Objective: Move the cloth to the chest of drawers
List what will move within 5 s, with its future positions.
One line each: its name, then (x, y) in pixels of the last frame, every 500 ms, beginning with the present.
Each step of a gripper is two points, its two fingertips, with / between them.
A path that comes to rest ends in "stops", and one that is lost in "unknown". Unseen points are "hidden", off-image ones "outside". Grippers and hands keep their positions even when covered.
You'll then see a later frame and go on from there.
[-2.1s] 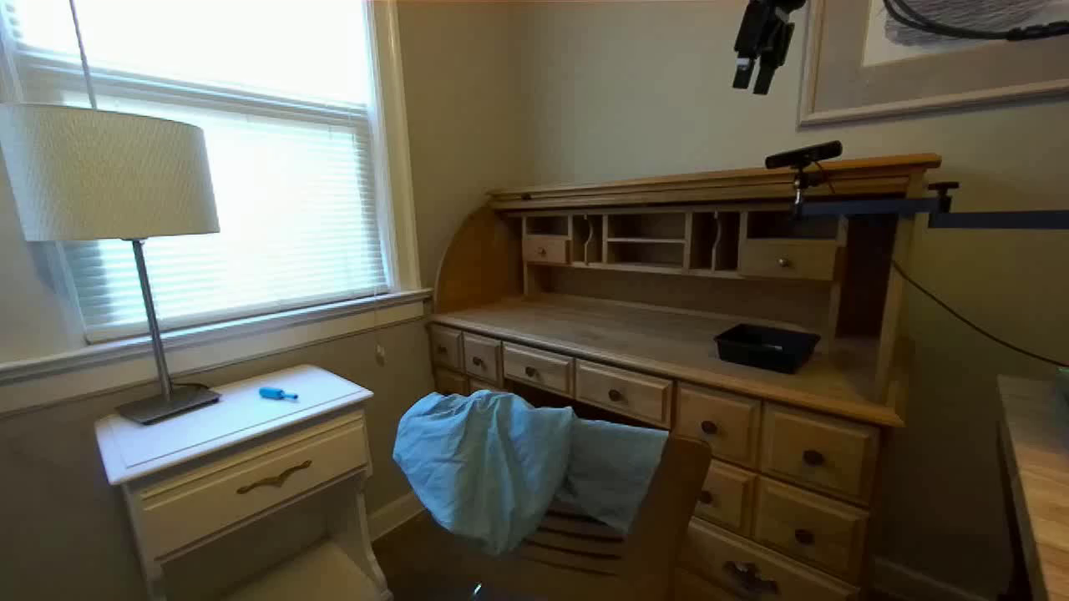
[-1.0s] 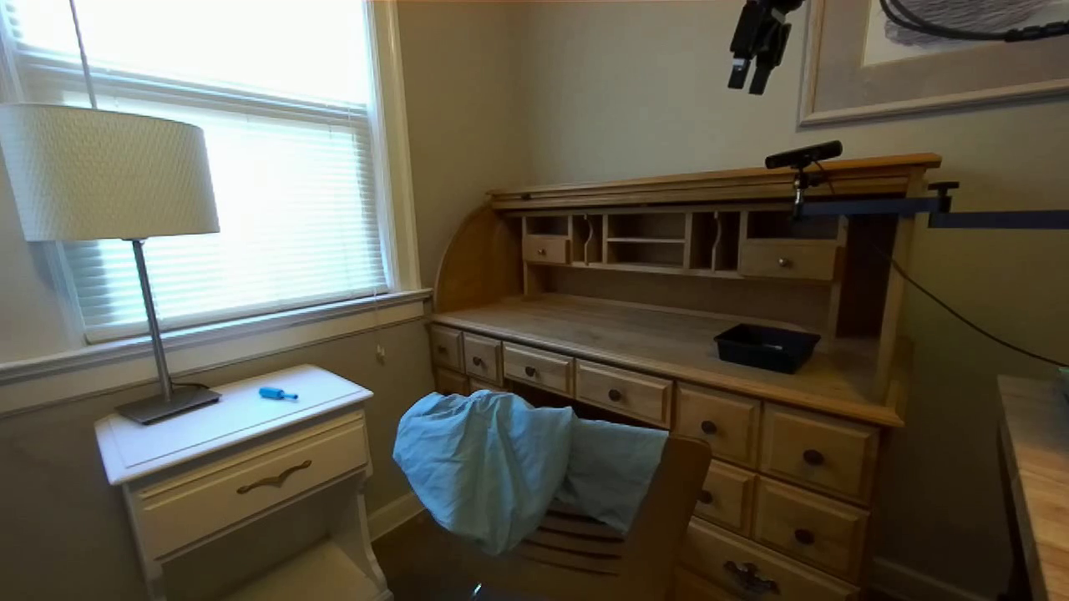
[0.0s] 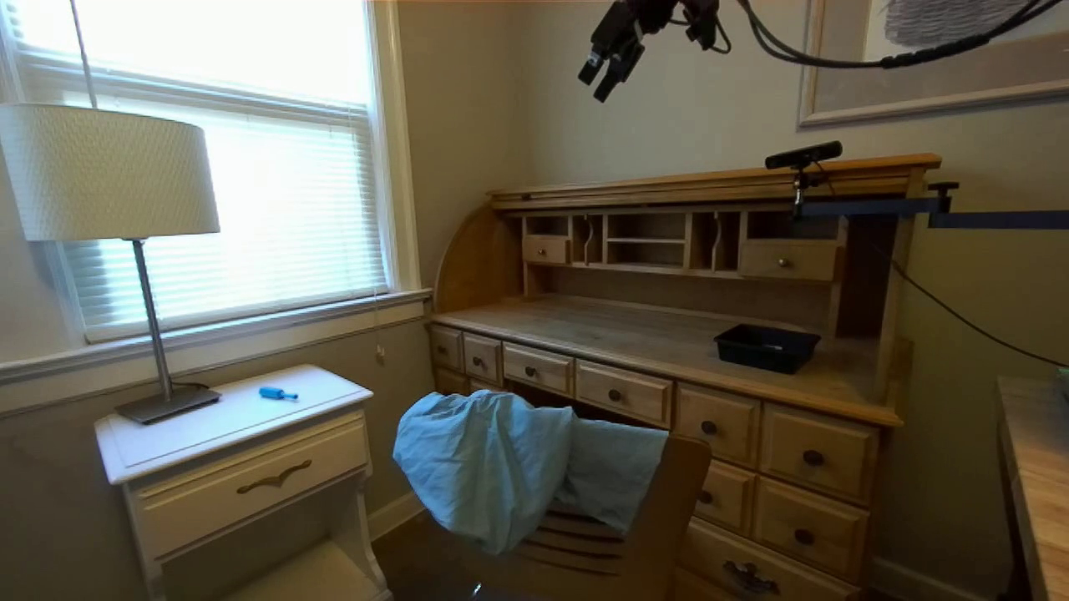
gripper: (599, 99)/(585, 83) (585, 163)/(570, 152) (566, 211)/(552, 205) (561, 218)/(547, 214) (560, 273)/(547, 265) (556, 351)/(545, 338) (558, 391)/(544, 378) (559, 400)/(544, 386) (566, 422)/(549, 406) (555, 431)/(531, 412) (548, 437)/(521, 416)

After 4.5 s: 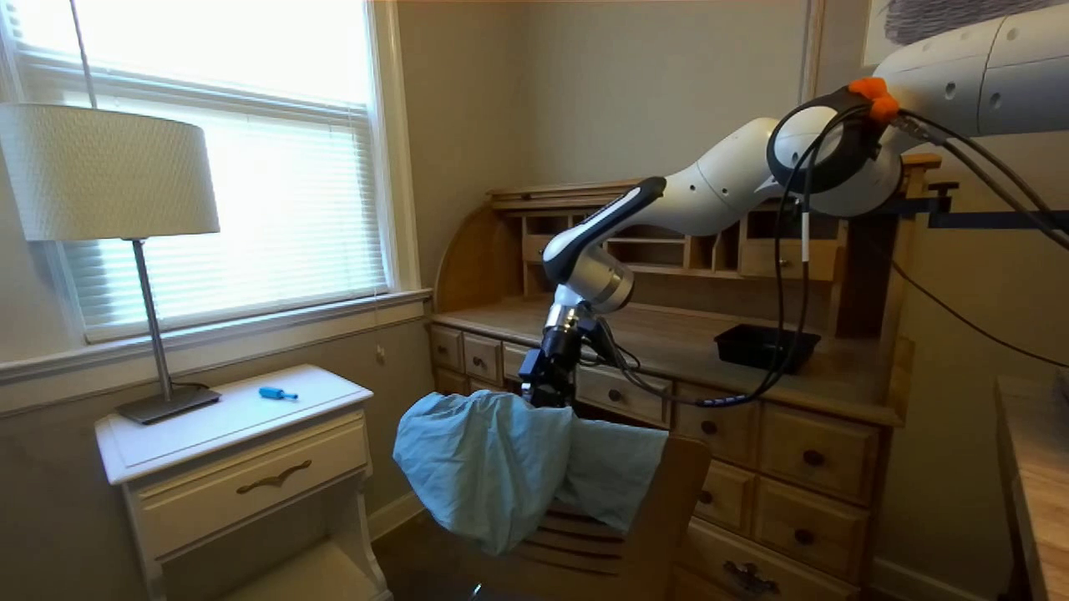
light blue cloth: (518, 464) (518, 464) (518, 464) (518, 464) (518, 464) (518, 464) (518, 464) (518, 464) (521, 457) (525, 446) (530, 433)
gripper: (554, 431)/(529, 412) (547, 438)/(520, 417) (540, 446)/(518, 428) (532, 444)/(525, 438) (544, 444)/(529, 431) (561, 436)/(531, 411) (561, 441)/(534, 411) (558, 442)/(537, 414) (550, 432)/(543, 421) (548, 423)/(548, 422) (544, 387)/(543, 386)

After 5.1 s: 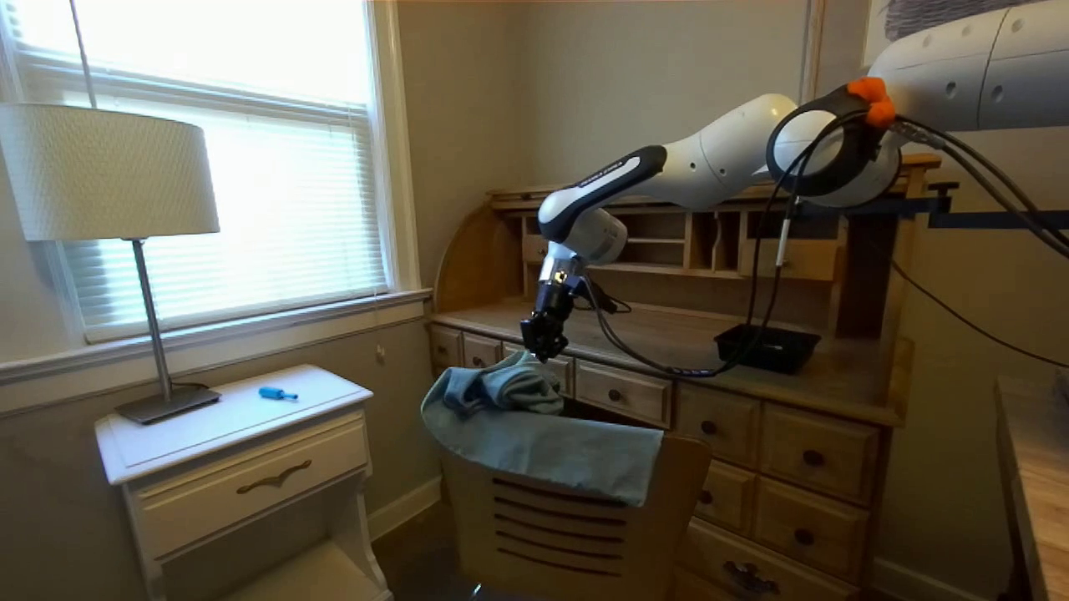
light blue cloth: (531, 429) (552, 447) (566, 455) (564, 416) (558, 346) (561, 291) (591, 260) (616, 240) (631, 244) (617, 259) (615, 295)
gripper: (538, 377)/(537, 377) (538, 345)/(537, 345) (543, 341)/(542, 341) (564, 304)/(563, 304) (583, 214)/(582, 214) (594, 158)/(593, 158) (610, 142)/(609, 142) (646, 88)/(645, 88) (620, 105)/(619, 105) (614, 124)/(608, 120) (610, 126)/(589, 114)

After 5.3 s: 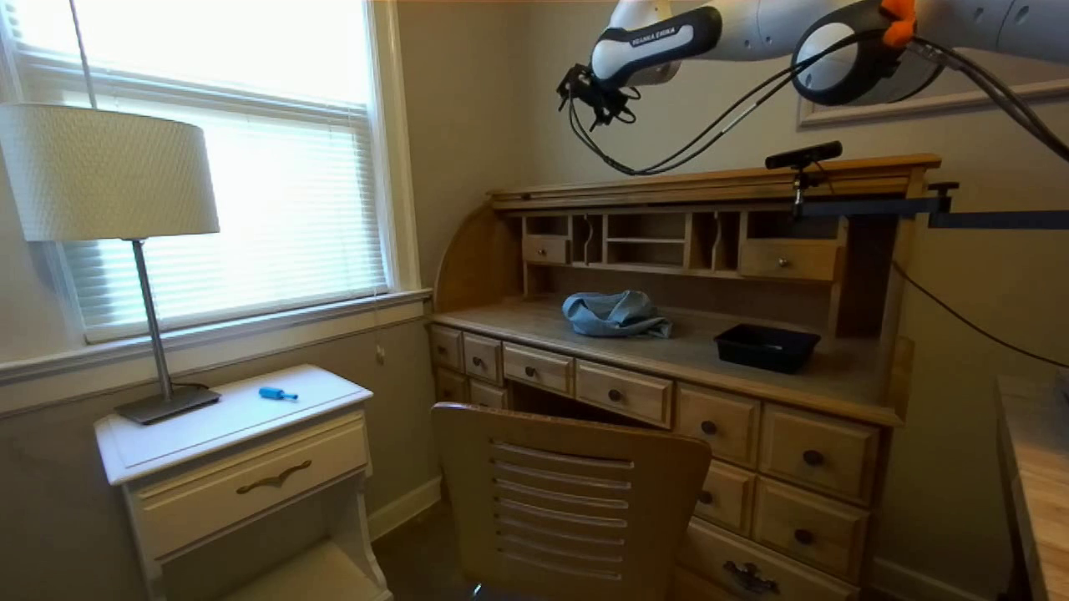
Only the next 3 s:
gripper: (591, 128)/(563, 109) (563, 143)/(534, 122) (557, 166)/(524, 150) (533, 174)/(496, 161) (537, 181)/(499, 169) (530, 212)/(492, 200) (474, 225)/(433, 206)

